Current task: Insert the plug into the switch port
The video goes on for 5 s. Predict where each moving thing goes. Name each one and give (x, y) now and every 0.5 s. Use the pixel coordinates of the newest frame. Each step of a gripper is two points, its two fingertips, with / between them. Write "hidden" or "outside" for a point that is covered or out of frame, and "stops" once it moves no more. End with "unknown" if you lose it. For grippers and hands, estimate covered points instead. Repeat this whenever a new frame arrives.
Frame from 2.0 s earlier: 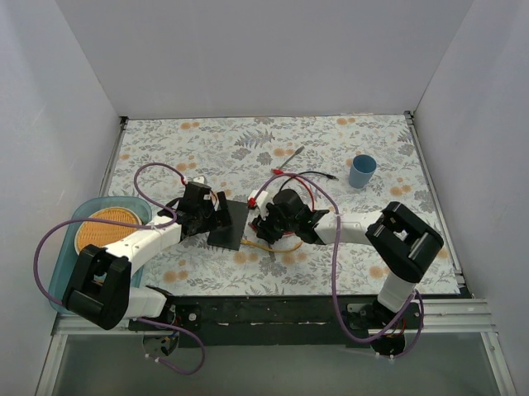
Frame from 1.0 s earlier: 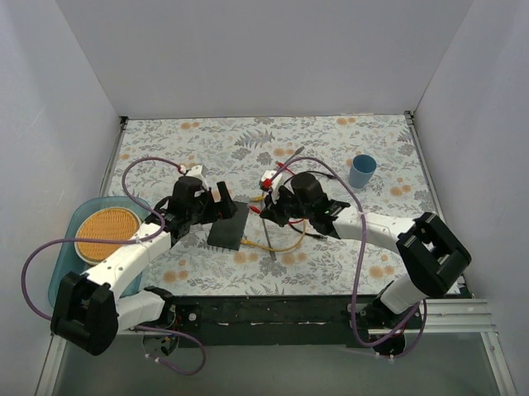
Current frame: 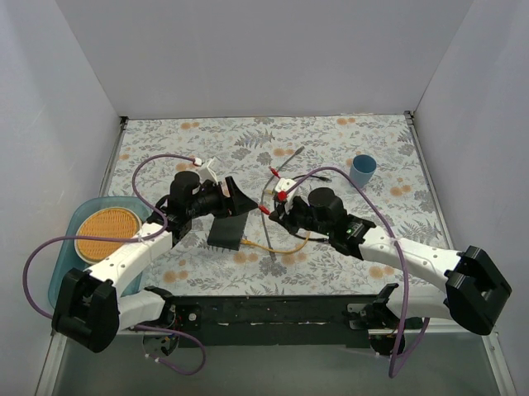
robot's left gripper: (243, 207)/(257, 204) (253, 208)/(263, 206) (262, 204)/(266, 203) (265, 203)/(266, 203) (262, 201)/(263, 201) (261, 202)/(262, 202) (259, 202)/(261, 202) (259, 203)/(260, 202) (256, 203)/(260, 202) (230, 204)/(254, 199) (211, 209)/(238, 202)

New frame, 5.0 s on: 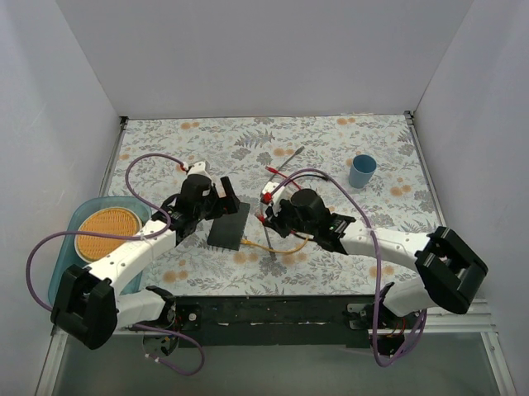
robot's left gripper: (212, 208)/(239, 201) (205, 218)/(231, 211) (202, 222)/(228, 214) (207, 224)/(232, 217) (209, 223)/(234, 217) stops
robot's right gripper: (264, 221)/(264, 221) (259, 231)/(259, 231) (255, 237)/(255, 237) stops

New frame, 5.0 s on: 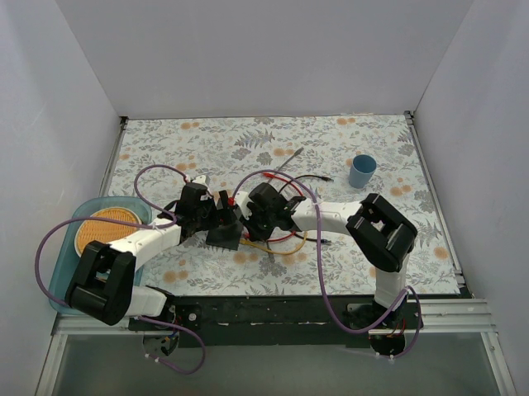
black network switch: (226, 224) (227, 224) (228, 223) (230, 223) (233, 222) (236, 222) (239, 222) (242, 222) (241, 224) (235, 227) (231, 230)
robot's left gripper: (212, 223)/(237, 217) (213, 224)/(237, 218) (216, 221)/(240, 215) (217, 220)/(241, 215) (221, 218)/(244, 214) (224, 216)/(247, 213) (228, 215)/(249, 212) (228, 217)/(248, 215) (230, 219)/(245, 217) (227, 221)/(241, 218) (215, 230)/(238, 223)

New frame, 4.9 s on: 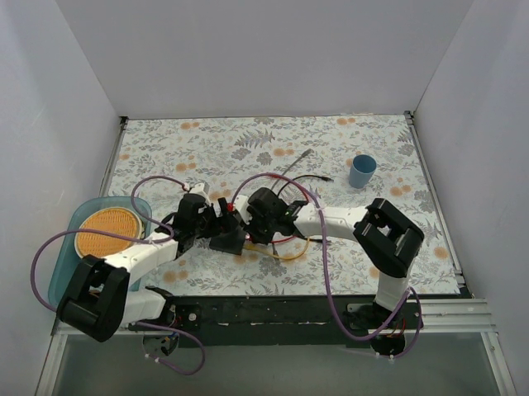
black cable: (296, 205) (296, 205) (296, 205) (296, 205) (296, 205) (296, 205) (296, 205) (296, 205) (296, 205) (294, 202) (292, 190)
gray cable: (276, 200) (276, 200) (276, 200) (276, 200) (264, 200) (264, 192) stops
robot's left gripper: (217, 228)/(239, 222) (212, 216)/(236, 208) (225, 158)/(251, 150) (222, 175)/(246, 166) (220, 173)/(244, 165) (224, 175)/(248, 168) (228, 176)/(251, 169) (221, 177)/(246, 170) stops
robot's right gripper: (252, 239)/(252, 239) (243, 215)/(258, 197) (262, 216)/(277, 205) (266, 232)/(276, 225) (263, 221)/(263, 221) (272, 171)/(272, 171) (262, 188)/(280, 180) (266, 170)/(283, 164) (294, 177)/(312, 177) (285, 176)/(301, 177) (272, 172)/(280, 171)

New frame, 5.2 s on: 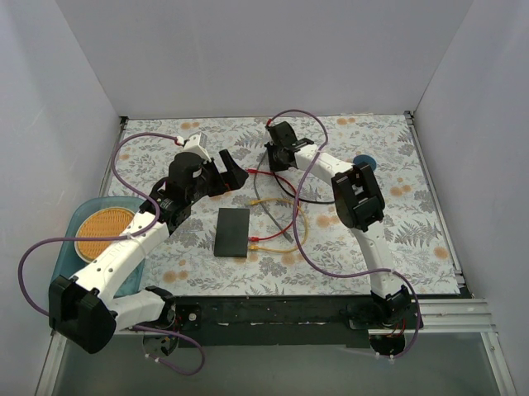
red cable: (279, 205) (281, 205) (289, 207) (283, 207) stops
black cable: (293, 181) (300, 186) (289, 191) (286, 203) (285, 207) (284, 210) (281, 216) (281, 219) stops
robot's left gripper: (221, 180)/(247, 173) (219, 179)/(245, 172) (224, 181)/(248, 174) (233, 181)/(254, 175) (241, 179)/(248, 176) (247, 179)/(249, 178) (248, 183)/(250, 183) stops
robot's right gripper: (273, 171)/(273, 171) (277, 174)/(277, 174) (275, 193)/(275, 193) (271, 207)/(271, 207) (269, 215)/(269, 215) (269, 215)/(269, 215) (262, 204)/(271, 189) (253, 192)/(257, 181) (250, 194)/(251, 185) (247, 199)/(247, 194) (247, 196)/(247, 195)

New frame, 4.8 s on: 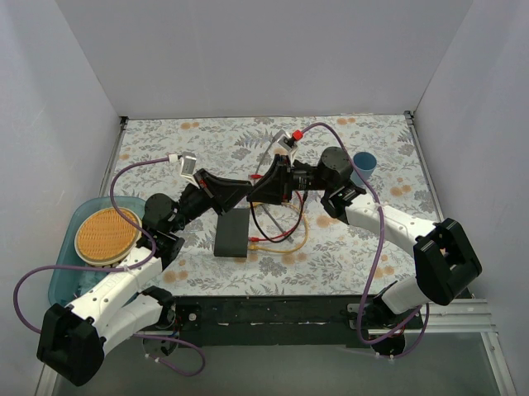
black network switch: (232, 233) (232, 233) (232, 233) (232, 233) (232, 233) (232, 233) (232, 233) (232, 233) (238, 233) (242, 233) (243, 233)
black cable: (279, 222) (279, 222) (278, 222) (283, 220) (301, 217) (318, 213) (319, 214) (317, 216) (315, 216) (312, 214) (305, 212)
robot's left gripper: (250, 183)/(252, 184) (249, 183)/(250, 184) (249, 183)/(250, 184) (244, 177)/(254, 189) (229, 174)/(247, 178) (231, 181)/(252, 181) (212, 196)/(237, 187) (207, 217)/(231, 205) (225, 219)/(248, 211) (224, 212)/(247, 206) (217, 223)/(240, 218)
robot's right gripper: (247, 196)/(246, 193) (247, 198)/(247, 194) (247, 199)/(247, 196) (248, 200)/(248, 200) (265, 192)/(265, 192) (280, 204)/(280, 204) (277, 211)/(277, 211) (273, 217)/(273, 217) (272, 222)/(272, 222) (273, 227)/(273, 227) (273, 231)/(273, 231)

